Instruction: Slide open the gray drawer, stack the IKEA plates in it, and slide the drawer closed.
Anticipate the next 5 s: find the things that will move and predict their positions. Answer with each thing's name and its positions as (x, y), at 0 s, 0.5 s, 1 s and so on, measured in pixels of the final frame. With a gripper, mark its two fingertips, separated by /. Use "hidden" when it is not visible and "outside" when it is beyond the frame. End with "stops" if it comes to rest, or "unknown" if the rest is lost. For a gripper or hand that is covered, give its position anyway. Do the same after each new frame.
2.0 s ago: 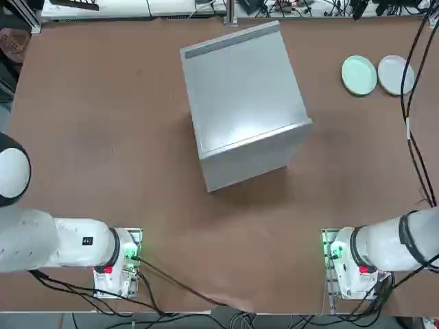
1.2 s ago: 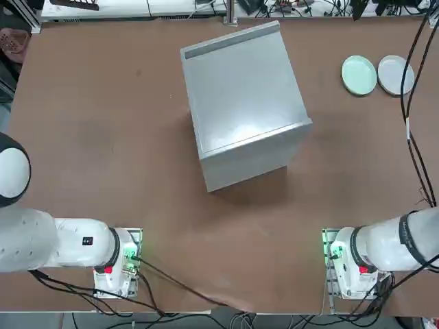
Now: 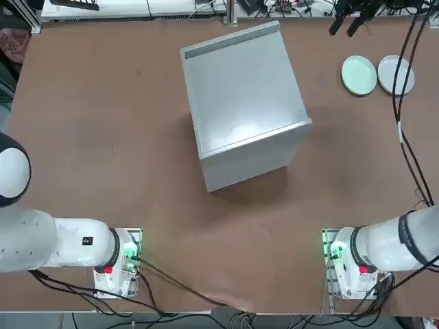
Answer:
right gripper: (331, 34)/(349, 36) (316, 47)/(324, 49) (297, 64)/(302, 66) (290, 68)/(294, 71) (288, 70)/(292, 74) (288, 71)/(292, 74) (288, 72)/(293, 75) (288, 74)/(294, 78) stops

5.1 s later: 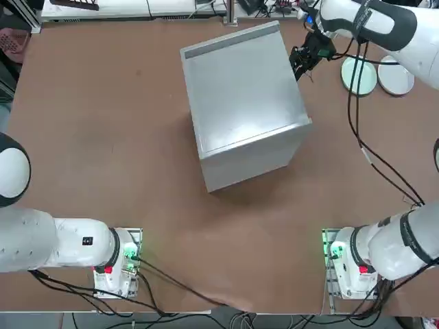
gray-fronted wooden drawer: hidden (275, 95) (290, 90) (302, 87) (316, 84) stops
right gripper: (288, 75)/(295, 81) (299, 75)/(304, 79) (315, 69)/(320, 73) (327, 64)/(332, 70) (340, 58)/(347, 66) (350, 52)/(361, 58) (360, 45)/(374, 50) (370, 39)/(388, 42) (377, 60)/(395, 66) (375, 77)/(390, 86) (371, 83)/(385, 93)

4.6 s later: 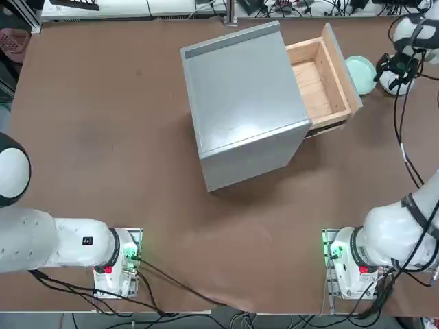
mint green plate: (359, 75) (359, 75) (359, 75) (360, 73) (360, 71) (362, 62) (377, 30) (374, 15) (357, 22) (335, 45) (322, 60)
right gripper: (375, 81)/(390, 89) (370, 84)/(384, 94) (368, 88)/(378, 95) (370, 83)/(378, 88) (373, 77)/(378, 82) (377, 67)/(381, 70) (395, 37)/(399, 40) (393, 19)/(398, 24) (378, 23)/(382, 28) (356, 43)/(360, 47) (342, 54)/(347, 58)

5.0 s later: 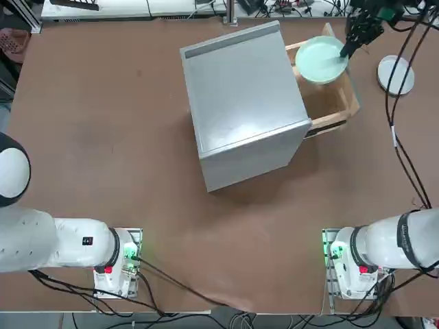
mint green plate: (322, 60) (302, 85) (301, 89) (301, 92) stops
right gripper: (342, 54)/(347, 58) (324, 63)/(331, 66) (346, 53)/(359, 57) (368, 44)/(387, 48) (385, 45)/(405, 52) (396, 61)/(413, 73) (400, 76)/(413, 89) (400, 82)/(410, 96) (399, 87)/(408, 100) (399, 90)/(405, 99) (401, 90)/(404, 94)

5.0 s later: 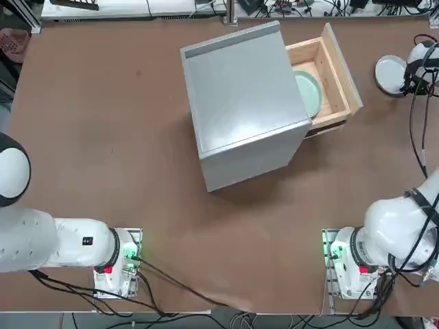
white plate: (393, 75) (391, 58) (392, 38) (383, 22) (366, 23) (344, 41) (331, 55) (319, 65) (306, 82) (301, 93) (301, 93)
right gripper: (401, 90)/(404, 94) (403, 70)/(407, 74) (407, 49)/(410, 54) (399, 30)/(404, 35) (384, 25)/(389, 30) (363, 38)/(367, 41) (349, 48)/(353, 51) (335, 56)/(340, 57) (322, 64)/(330, 63) (322, 59)/(336, 57) (341, 53)/(357, 49)

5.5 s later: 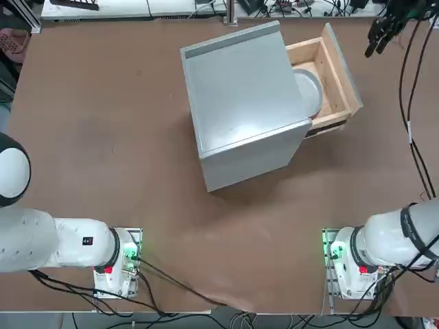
gray-fronted wooden drawer: (316, 84) (307, 86) (299, 88) (291, 90) (276, 95) (268, 97) hidden hidden hidden hidden hidden
right gripper: (367, 56)/(379, 53) (351, 61)/(360, 59) (335, 66)/(341, 66) (319, 71)/(322, 73) (304, 77)/(308, 79) (295, 79)/(300, 82) (292, 79)/(296, 82) (292, 80)/(297, 82) (293, 78)/(297, 81) (315, 54)/(326, 54) (337, 29)/(355, 27)

